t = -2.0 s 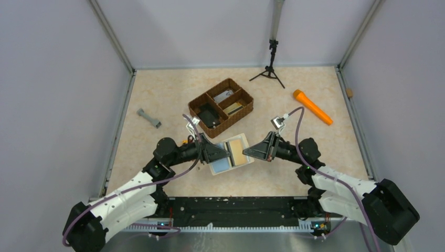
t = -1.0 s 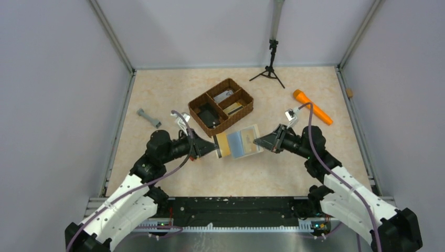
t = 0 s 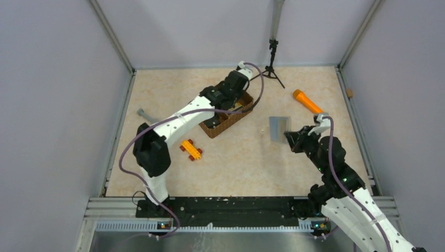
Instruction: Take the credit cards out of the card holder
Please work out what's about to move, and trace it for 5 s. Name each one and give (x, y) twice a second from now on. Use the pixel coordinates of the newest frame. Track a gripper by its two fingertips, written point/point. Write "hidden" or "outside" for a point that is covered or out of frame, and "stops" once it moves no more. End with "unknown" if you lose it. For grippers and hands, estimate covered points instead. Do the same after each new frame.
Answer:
beige card holder with blue sleeves: (280, 129) (284, 129) (287, 129) (282, 131) (271, 135) (260, 138) (249, 142) (246, 146) (243, 145) (240, 144) (238, 145)
gold credit card: (283, 129) (288, 129) (290, 130) (286, 131) (276, 135) (265, 138) (255, 142) (252, 145) (249, 143) (247, 143) (245, 144)
robot's left gripper: (227, 96)/(227, 96) (234, 99)/(234, 99) (231, 102)/(234, 106) (225, 93)/(239, 103) (210, 109)/(230, 117) (210, 132)/(226, 139) (215, 141)/(227, 150) (214, 140)/(223, 147) (216, 144)/(223, 150) (217, 142)/(223, 148) (225, 144)/(226, 145)
robot's right gripper: (287, 132)/(287, 132) (292, 131)/(292, 131) (294, 132)/(294, 132) (289, 134)/(289, 134) (279, 136)/(279, 136) (268, 138)/(268, 138) (261, 141)/(261, 141) (256, 145)/(256, 145) (256, 144)/(256, 144) (255, 142)/(255, 142) (253, 143)/(253, 143)

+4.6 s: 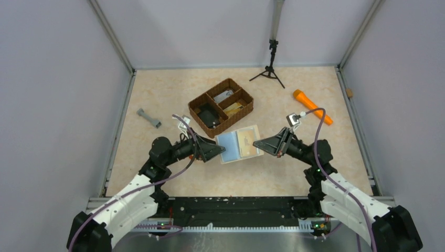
gold credit card: (246, 143) (245, 144) (244, 145) (243, 145) (241, 145) (239, 146) stops
robot's right gripper: (254, 142)/(254, 142) (252, 143)/(252, 143) (251, 146)/(250, 147) (251, 147)/(250, 147) (250, 146)/(250, 146) (247, 148)/(247, 148) stops

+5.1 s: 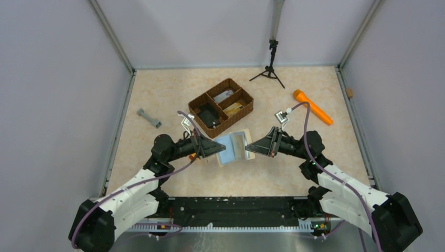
gold credit card: (238, 147) (234, 148) (230, 150) (229, 149) (230, 149) (232, 147) (230, 147) (228, 147) (229, 147) (231, 147) (235, 146)
gold credit card: hidden (238, 148) (238, 150) (240, 148) (243, 146) (245, 145) (245, 145) (244, 145) (245, 146) (246, 146) (249, 145)
robot's right gripper: (246, 147)/(246, 147) (244, 149)/(245, 149) (244, 152)/(247, 151) (245, 149)/(250, 148) (246, 149)/(248, 149) (248, 148)/(248, 148) (248, 148)/(248, 148) (247, 149)/(247, 149) (250, 146)/(258, 145) (248, 144)/(253, 142) (244, 146)/(248, 145)

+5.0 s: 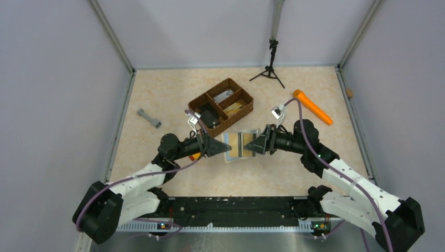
beige card holder with blue sleeves: (243, 145) (245, 146) (245, 145) (242, 144) (231, 142) (214, 143) (206, 146) (207, 146) (208, 146) (215, 144) (225, 141)
gold credit card: (235, 145) (238, 146) (238, 144) (242, 142) (248, 134) (246, 113) (240, 105) (236, 102) (234, 107) stops
gold credit card: (250, 145) (252, 145) (253, 144) (251, 142) (239, 140) (220, 142) (212, 144) (213, 145) (214, 145) (222, 142) (232, 139)
robot's left gripper: (231, 147)/(231, 147) (233, 147)/(233, 147) (233, 146)/(233, 146) (231, 146)/(231, 146) (223, 144)/(223, 144) (206, 146)/(206, 146) (198, 149)/(199, 149) (200, 149)/(201, 149) (201, 149)/(201, 149) (205, 148)/(205, 148) (215, 144)/(215, 144)
robot's right gripper: (244, 146)/(248, 145) (243, 145)/(245, 144) (244, 145)/(244, 145) (249, 143)/(249, 143) (255, 134)/(255, 134) (252, 115)/(252, 115) (245, 109)/(245, 109) (241, 103)/(241, 103) (237, 98)/(238, 102) (238, 91)/(249, 102) (246, 129)/(258, 128)

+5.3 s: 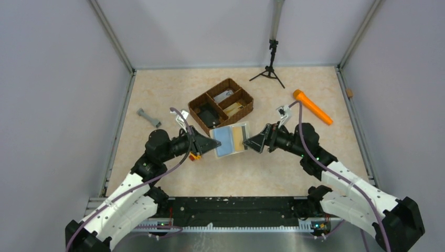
beige card holder with blue sleeves: (231, 139) (240, 140) (241, 142) (243, 143) (239, 144) (238, 147) (237, 146) (238, 146) (240, 149) stops
gold credit card: (239, 139) (249, 139) (250, 141) (249, 143) (245, 144) (244, 147) (244, 145) (244, 145) (245, 149) stops
robot's left gripper: (220, 142)/(220, 142) (227, 141)/(227, 141) (223, 143)/(226, 144) (212, 143)/(219, 144) (236, 152)/(239, 152) (239, 149)/(240, 149) (239, 147)/(239, 147) (240, 147)/(240, 147) (241, 148)/(241, 148) (237, 151)/(237, 151) (237, 151)/(238, 151)
robot's right gripper: (244, 141)/(253, 138) (250, 142)/(251, 141) (252, 143)/(252, 143) (251, 145)/(251, 145) (247, 147)/(247, 147) (246, 150)/(246, 150) (246, 148)/(246, 148) (246, 148)/(246, 148) (246, 152)/(247, 151) (249, 149)/(249, 149) (248, 149)/(248, 149)

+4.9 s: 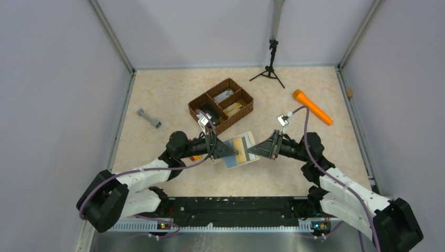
beige card holder with blue sleeves: (239, 150) (241, 150) (249, 143) (266, 135) (287, 128) (296, 125) (291, 130) (269, 134) (253, 141) (249, 148) (250, 148)
gold credit card: (241, 150) (241, 150) (229, 148) (225, 125) (238, 107) hidden hidden (235, 108) stops
robot's left gripper: (237, 151)/(238, 151) (237, 151)/(237, 151) (225, 151)/(225, 151) (216, 125)/(216, 125) (224, 104)/(224, 104) (229, 102)/(229, 102) (226, 101)/(233, 106) (213, 115)/(232, 123) (220, 140)/(233, 147) (228, 143)/(237, 150) (237, 149)/(240, 151)
robot's right gripper: (248, 149)/(248, 149) (250, 148)/(250, 148) (258, 143)/(258, 143) (273, 132)/(273, 132) (292, 130)/(293, 130) (302, 129)/(302, 129) (298, 134)/(298, 134) (277, 137)/(278, 137) (266, 142)/(266, 142) (262, 148)/(262, 148) (261, 148)/(261, 148)

